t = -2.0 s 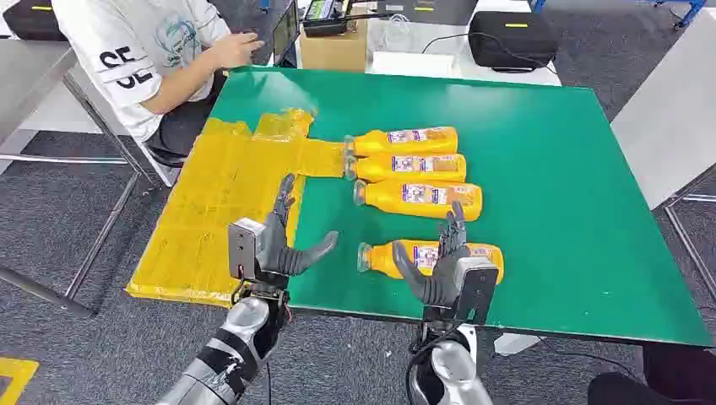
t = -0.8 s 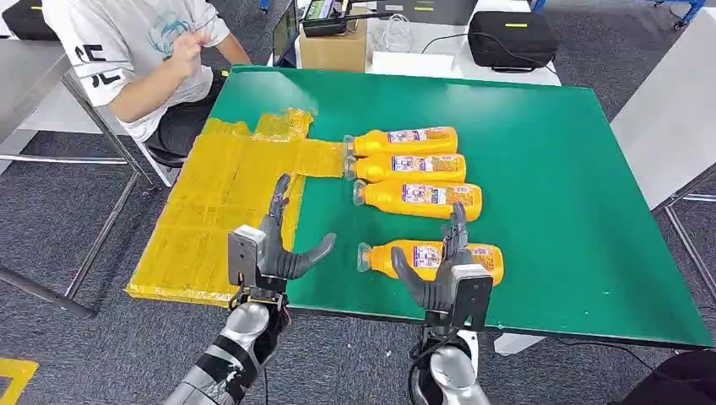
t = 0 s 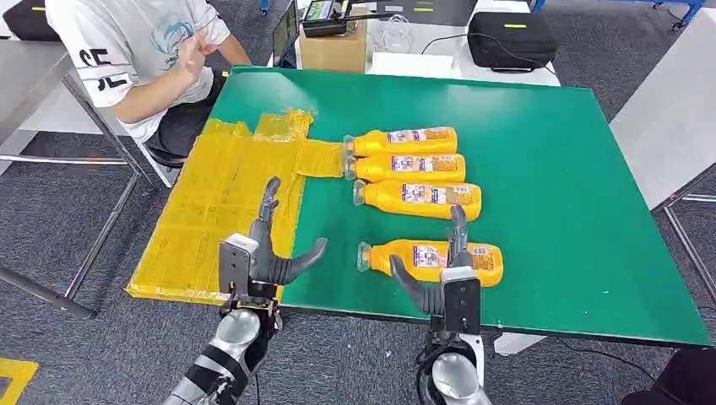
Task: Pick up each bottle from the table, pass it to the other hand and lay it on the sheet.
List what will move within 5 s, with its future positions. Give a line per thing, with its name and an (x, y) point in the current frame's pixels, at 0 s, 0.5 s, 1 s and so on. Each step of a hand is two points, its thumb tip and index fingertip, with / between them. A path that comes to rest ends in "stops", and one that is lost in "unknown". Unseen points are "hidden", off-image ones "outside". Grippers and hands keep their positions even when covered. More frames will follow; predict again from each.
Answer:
orange bottle: (433, 261) (433, 261) (433, 261) (433, 260) (433, 259) (434, 257) (422, 245) (401, 225) (380, 206) (371, 190) (358, 192)
left robot hand: (323, 239)/(276, 179) (307, 227)/(258, 170) (306, 228)/(260, 169) (306, 228)/(261, 169) (307, 229)/(263, 170) (309, 230)/(265, 171) (309, 228)/(265, 170) (307, 225)/(263, 169) (305, 222)/(261, 168) (341, 230)/(314, 168) (349, 232)/(326, 179)
right robot hand: (394, 257)/(456, 207) (414, 249)/(470, 198) (421, 255)/(473, 203) (427, 261)/(475, 208) (432, 265)/(471, 215) (437, 270)/(468, 222) (428, 268)/(456, 222) (412, 262)/(438, 218) (395, 256)/(420, 214) (388, 239)/(413, 195) (379, 238)/(399, 191)
human hand on the left: (208, 47)/(208, 30) (209, 46)/(204, 32) outside outside outside (190, 3)/(182, 0) (195, 25)/(191, 24) (204, 61)/(205, 63) (213, 97)/(219, 103) stops

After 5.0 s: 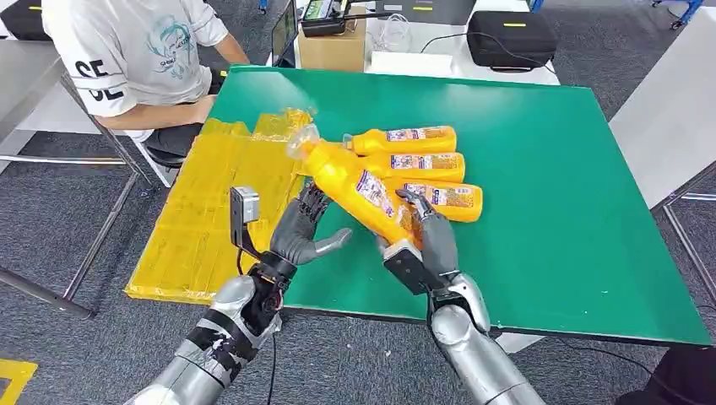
orange bottle: (358, 192) (328, 207) (310, 196) (274, 197) (251, 207) (238, 215) (222, 226) stops
orange bottle: (421, 199) (421, 199) (421, 199) (421, 199) (421, 199) (421, 199) (421, 199) (421, 199) (425, 201) (427, 226) (427, 257)
left robot hand: (349, 232)/(326, 179) (348, 220)/(322, 166) (329, 201)/(295, 170) (298, 197)/(268, 170) (270, 214)/(267, 172) (260, 224)/(260, 185) (250, 239)/(248, 200) (264, 237)/(259, 197) (275, 237)/(268, 195) (273, 223)/(254, 181) (268, 206)/(234, 164)
right robot hand: (379, 238)/(399, 191) (351, 256)/(370, 203) (358, 264)/(389, 196) (395, 240)/(452, 182) (446, 214)/(518, 164) (452, 212)/(526, 161) (445, 214)/(516, 161) (454, 215)/(523, 164) (457, 220)/(523, 171) (449, 229)/(510, 179) (437, 238)/(495, 188)
human hand on the left: (213, 97)/(219, 103) (213, 97)/(219, 103) (213, 97)/(219, 103) (213, 97)/(219, 103) (213, 97)/(219, 103) (213, 97)/(219, 103) (213, 97)/(219, 103) (290, 101)/(295, 111) (363, 168)/(373, 187) (345, 185)/(348, 205) (305, 186)/(300, 203)

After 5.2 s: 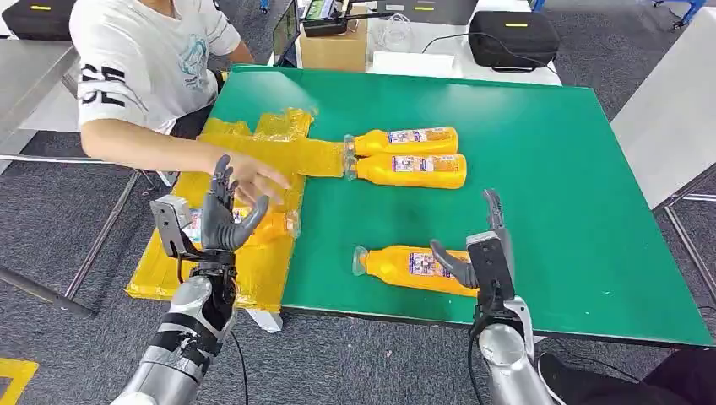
orange bottle: (227, 227) (232, 176) (237, 112) (243, 116) (248, 120) stops
left robot hand: (266, 199)/(226, 157) (282, 212)/(242, 164) (289, 220)/(248, 171) (297, 222)/(263, 172) (303, 223)/(275, 173) (299, 224)/(269, 176) (290, 226)/(256, 179) (283, 226)/(248, 180) (280, 225)/(245, 180) stops
right robot hand: (433, 242)/(489, 191) (431, 265)/(471, 210) (432, 286)/(462, 227) (441, 268)/(457, 223) (447, 252)/(453, 218) (437, 245)/(448, 210) (424, 236)/(445, 194) (426, 234)/(445, 187) (416, 261)/(434, 210) (408, 286)/(428, 233) (424, 283)/(442, 237)
human hand on the left: (289, 186)/(281, 202) (238, 146)/(230, 162) (209, 101)/(201, 120) (203, 109)/(201, 127) (198, 116)/(200, 133) (198, 117)/(200, 135) (198, 118)/(200, 136) (198, 119)/(200, 136) (198, 119)/(200, 136) (198, 117)/(200, 135) (222, 106)/(222, 126)

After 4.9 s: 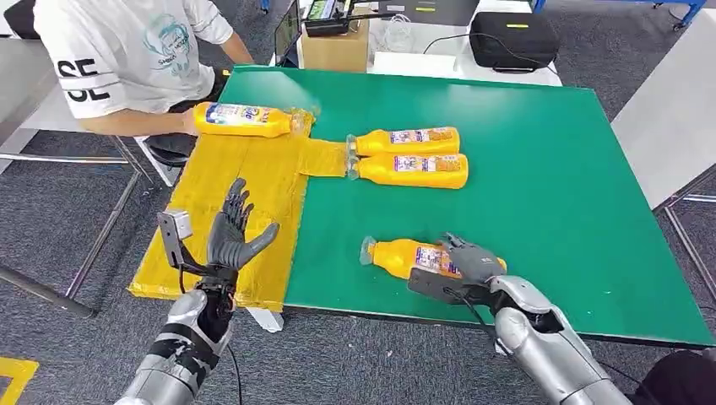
orange bottle: (436, 262) (441, 258) (420, 231) (392, 192) (379, 178) (356, 182) (346, 178) (332, 176) (322, 174) (319, 180) (296, 182)
orange bottle: (408, 168) (408, 168) (410, 174) (415, 197) (422, 261) stops
left robot hand: (276, 225)/(242, 180) (272, 225)/(237, 181) (281, 222)/(246, 176) (300, 215)/(265, 165) (325, 206)/(296, 151) (337, 197)/(306, 145) (339, 196)/(308, 144) (341, 197)/(313, 136) (330, 192)/(314, 137) (321, 186)/(304, 143) (303, 188)/(286, 152)
right robot hand: (421, 284)/(441, 237) (437, 280)/(445, 236) (416, 257)/(431, 213) (387, 227)/(412, 182) (377, 218)/(401, 171) (362, 222)/(381, 170) (356, 217)/(373, 165) (343, 213)/(358, 158) (335, 214)/(347, 151) (335, 221)/(356, 147) (351, 216)/(386, 143)
human hand on the left: (199, 110)/(199, 130) (312, 92)/(312, 109) (371, 155)/(373, 174) (373, 187)/(377, 208) (374, 218)/(380, 245) (281, 132)/(285, 149) (182, 112)/(179, 127) (205, 106)/(199, 130) (210, 103)/(204, 122) stops

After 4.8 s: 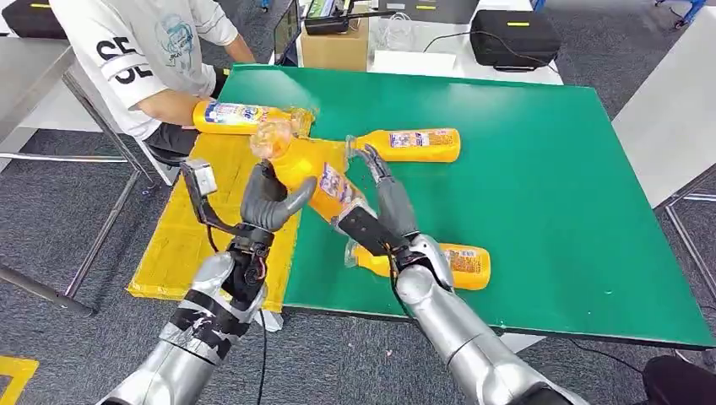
orange bottle: (313, 179) (270, 187) (227, 195) (230, 202) (234, 210) (237, 217) (233, 193) (229, 168) (230, 147) (233, 140) (233, 140)
left robot hand: (313, 180)/(291, 145) (286, 199)/(279, 162) (260, 217)/(266, 178) (262, 219)/(255, 175) (264, 222)/(244, 173) (266, 224)/(233, 170) (271, 218)/(240, 163) (276, 213)/(247, 155) (278, 210)/(249, 154) (277, 214)/(246, 160) (275, 215)/(243, 162)
right robot hand: (337, 222)/(365, 147) (373, 207)/(418, 139) (408, 192)/(471, 131) (410, 208)/(467, 150) (412, 224)/(463, 169) (414, 241)/(459, 188) (429, 244)/(459, 196) (443, 247)/(459, 204) (446, 239)/(456, 203) (429, 231)/(445, 194) (415, 228)/(435, 187)
human hand on the left: (210, 103)/(204, 122) (210, 102)/(204, 122) (210, 102)/(204, 122) (211, 101)/(204, 122) (212, 100)/(204, 122) (213, 100)/(204, 122) (203, 110)/(194, 131) (194, 120)/(184, 141) (180, 117)/(181, 135) (186, 107)/(193, 120) (194, 108)/(198, 119)

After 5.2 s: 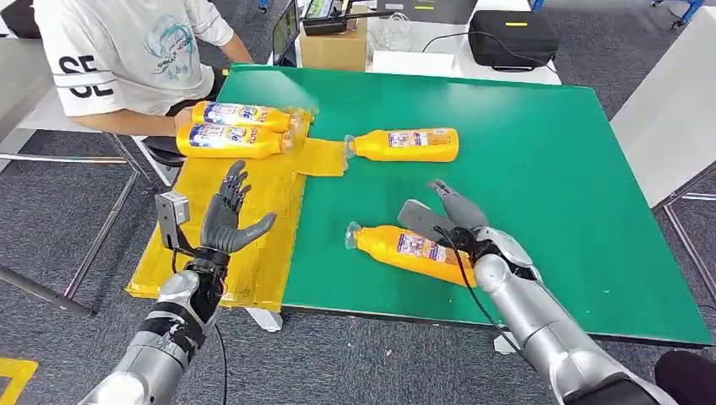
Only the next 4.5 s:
orange bottle: (418, 252) (418, 251) (418, 250) (418, 249) (412, 245) (394, 201) (386, 179) (359, 183) (335, 191) (327, 192)
orange bottle: (404, 143) (404, 143) (404, 143) (404, 143) (404, 143) (404, 143) (404, 143) (404, 180) (406, 244) (408, 256)
left robot hand: (274, 215)/(242, 162) (274, 215)/(242, 163) (274, 216)/(243, 163) (273, 216)/(242, 164) (270, 215)/(236, 164) (267, 210)/(227, 168) (308, 209)/(276, 157) (331, 203)/(305, 143) (333, 198)/(308, 138) (329, 196)/(310, 134)
right robot hand: (412, 226)/(432, 183) (402, 245)/(419, 202) (392, 265)/(406, 220) (399, 269)/(412, 224) (405, 264)/(413, 225) (387, 234)/(406, 182) (375, 213)/(407, 164) (354, 216)/(375, 162) (334, 222)/(348, 166) (328, 224)/(338, 168)
human hand on the left: (194, 109)/(198, 120) (194, 109)/(198, 120) (194, 109)/(198, 120) (194, 109)/(198, 120) (194, 109)/(198, 120) (194, 109)/(198, 120) (229, 31)/(236, 44) (347, 169)/(344, 189) (341, 229)/(341, 250) (330, 239)/(330, 265)

